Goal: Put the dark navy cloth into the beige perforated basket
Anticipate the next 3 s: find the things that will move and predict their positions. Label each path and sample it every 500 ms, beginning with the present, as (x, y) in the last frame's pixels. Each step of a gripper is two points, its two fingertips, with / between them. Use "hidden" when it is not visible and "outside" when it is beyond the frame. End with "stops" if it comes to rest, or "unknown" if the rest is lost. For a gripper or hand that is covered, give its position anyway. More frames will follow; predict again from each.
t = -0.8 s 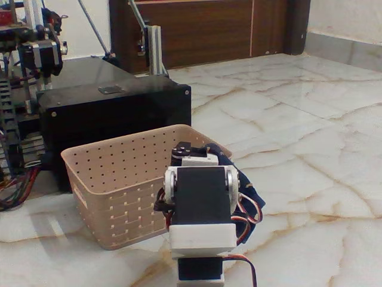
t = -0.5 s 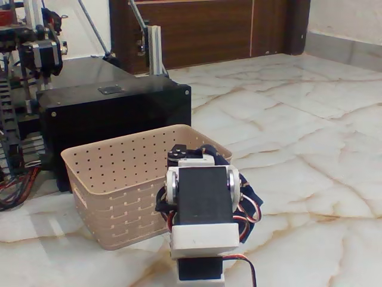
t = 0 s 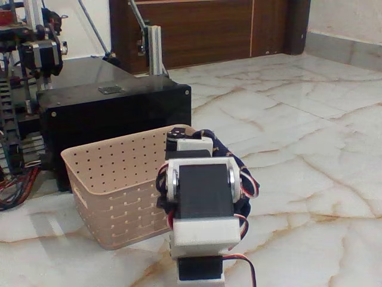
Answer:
dark navy cloth: (207, 176) (176, 143) (152, 128) (152, 187) (152, 199) stops
robot gripper: (189, 139)/(199, 139) (171, 112)/(181, 111) (155, 93)/(166, 93) (148, 101)/(167, 112) (157, 113)/(177, 128) (169, 127)/(189, 143) (174, 143)/(197, 147)

